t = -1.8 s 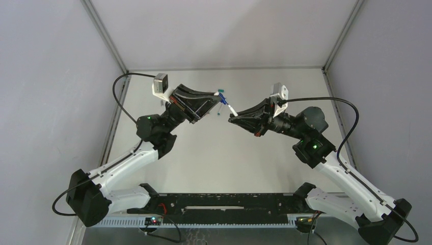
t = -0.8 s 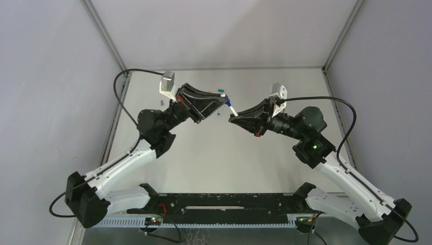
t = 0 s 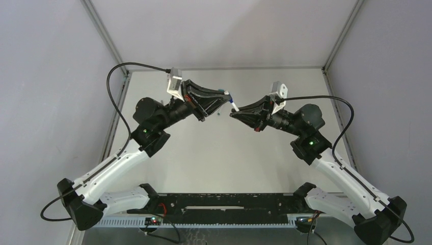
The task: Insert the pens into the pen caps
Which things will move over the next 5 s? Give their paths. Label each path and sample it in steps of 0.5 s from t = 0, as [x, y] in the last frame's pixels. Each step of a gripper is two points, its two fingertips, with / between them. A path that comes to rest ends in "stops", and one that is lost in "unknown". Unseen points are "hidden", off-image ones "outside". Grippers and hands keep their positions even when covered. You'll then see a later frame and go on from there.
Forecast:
white marker pen: [236, 108] [234, 106] [234, 101] [234, 100] [234, 101] [234, 101] [233, 100] [233, 97] [241, 89] [249, 85] [269, 96]
dark blue pen cap: [229, 97] [228, 96] [228, 91] [228, 90] [228, 91] [228, 92] [227, 90] [226, 88] [236, 79] [244, 73] [264, 86]
robot's left gripper: [232, 96]/[232, 97] [232, 95]/[232, 96] [230, 94]/[231, 95] [232, 90]/[232, 91] [233, 93]/[233, 94] [232, 92]/[232, 93] [233, 89]/[233, 90] [228, 91]/[229, 93] [230, 130]/[234, 134] [214, 119]/[221, 127] [196, 111]/[208, 117]
robot's right gripper: [231, 112]/[231, 111] [229, 111]/[229, 111] [228, 108]/[228, 107] [229, 104]/[229, 104] [229, 108]/[229, 107] [228, 105]/[228, 105] [228, 103]/[228, 103] [228, 105]/[228, 105] [236, 96]/[236, 95] [243, 89]/[243, 89] [265, 101]/[265, 101]

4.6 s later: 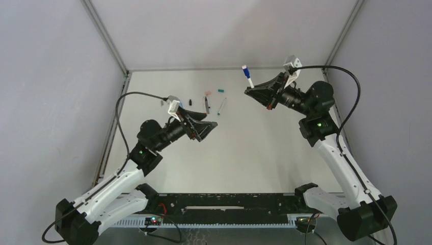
white marker pen: [251, 83] [276, 101] [284, 111] [285, 116] stops
dark blue pen cap: [246, 72] [271, 92] [280, 103] [281, 108] [281, 108] [281, 108] [280, 108] hidden hidden hidden hidden
robot's left gripper: [207, 114]/[216, 122] [195, 111]/[207, 115] [195, 109]/[207, 114] [196, 110]/[208, 113] [196, 109]/[208, 113] [195, 111]/[207, 114] [188, 114]/[202, 114] [177, 114]/[191, 110] [171, 111]/[184, 104] [177, 108]/[187, 104] [177, 110]/[186, 106]
robot's right gripper: [247, 89]/[247, 89] [273, 107]/[274, 106] [285, 120]/[285, 120] [286, 115]/[288, 115] [285, 115]/[289, 116] [283, 106]/[288, 106] [273, 107]/[276, 105] [271, 106]/[274, 103] [268, 108]/[270, 105] stops

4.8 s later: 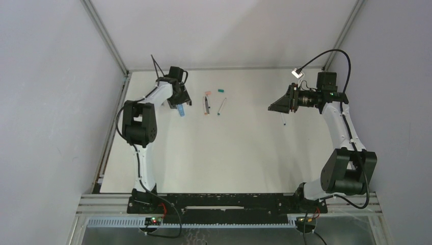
light blue highlighter: [180, 107] [180, 107] [180, 107] [180, 108] [182, 123] [184, 131] [185, 132] [194, 128] [209, 120] [215, 116] [215, 115]
robot's left gripper: [177, 108]/[187, 104] [178, 111]/[185, 109] [178, 110]/[184, 108] [179, 110]/[182, 108] [181, 128]/[185, 127] [180, 131]/[187, 129] [183, 129]/[187, 129] [189, 118]/[193, 117] [209, 118]/[212, 117] [217, 115]/[220, 115] [213, 114]/[216, 114]
robot's right gripper: [269, 108]/[271, 106] [269, 107]/[271, 105] [269, 107]/[271, 105] [269, 107]/[271, 105] [269, 107]/[271, 106] [268, 108]/[270, 106] [268, 108]/[270, 106] [265, 111]/[267, 107] [257, 131]/[257, 122] [252, 137]/[251, 125] [243, 150]/[243, 137]

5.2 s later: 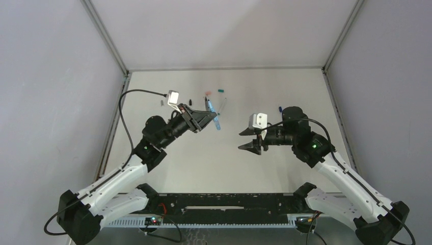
light blue highlighter: [214, 115] [216, 115] [218, 108] [221, 107] [221, 106] [221, 106] [224, 105] [229, 105] [230, 114] [231, 121] [231, 126]
robot's left gripper: [213, 113]/[215, 113] [214, 113]/[216, 113] [217, 106]/[219, 106] [221, 106]/[223, 106] [221, 106]/[224, 106] [221, 106]/[224, 106] [221, 104]/[224, 104] [215, 102]/[224, 103] [211, 107]/[219, 121] [228, 117]/[230, 129] [231, 124]/[231, 127]
robot's right gripper: [238, 147]/[239, 134] [234, 139]/[237, 126] [226, 133]/[231, 118] [220, 127]/[226, 116] [223, 116]/[224, 114] [221, 118]/[224, 114] [221, 118]/[223, 116] [225, 116]/[227, 114] [233, 128]/[233, 125] [235, 136]/[234, 133] [235, 137]/[234, 134]

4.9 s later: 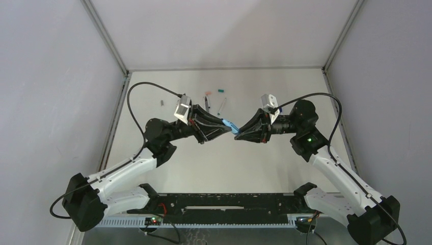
light blue highlighter: [232, 127] [231, 124] [233, 123] [237, 121] [240, 118] [241, 119] [240, 120] [242, 122] stops
robot's left gripper: [231, 124]/[231, 128] [229, 123]/[228, 124] [229, 117]/[228, 119] [219, 104]/[219, 106] [230, 110]/[230, 110] [237, 108]/[237, 108] [239, 108]/[239, 108] [241, 110]/[241, 110] [222, 103]/[222, 108] [230, 109]/[230, 109] [236, 115]/[236, 115]
robot's right gripper: [235, 137]/[234, 134] [235, 135]/[235, 132] [237, 133]/[237, 130] [243, 130]/[243, 128] stops

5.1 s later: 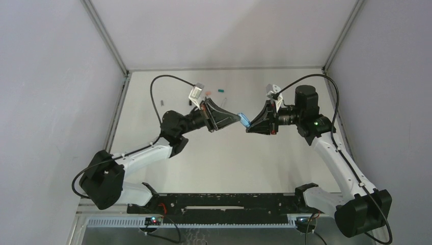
light blue highlighter: [244, 120] [244, 121] [244, 124] [244, 125] [246, 122] [246, 122] [263, 116] [272, 114] [276, 112] stops
robot's left gripper: [239, 118]/[239, 118] [236, 113]/[236, 116] [231, 108]/[232, 117] [238, 118]/[238, 121] [243, 118]/[243, 118] [235, 115]/[238, 121] [203, 109]/[212, 115] [196, 109]/[207, 114] [195, 109]/[206, 114] stops
robot's right gripper: [246, 130]/[246, 128] [246, 130]/[246, 128] [246, 133]/[245, 131] [246, 134]/[245, 132] [246, 132]/[246, 130] [248, 132]/[248, 130] [263, 124]/[264, 123] [273, 124]/[275, 124] [277, 118]/[279, 119] [279, 116]/[284, 116] [287, 101]/[291, 101]

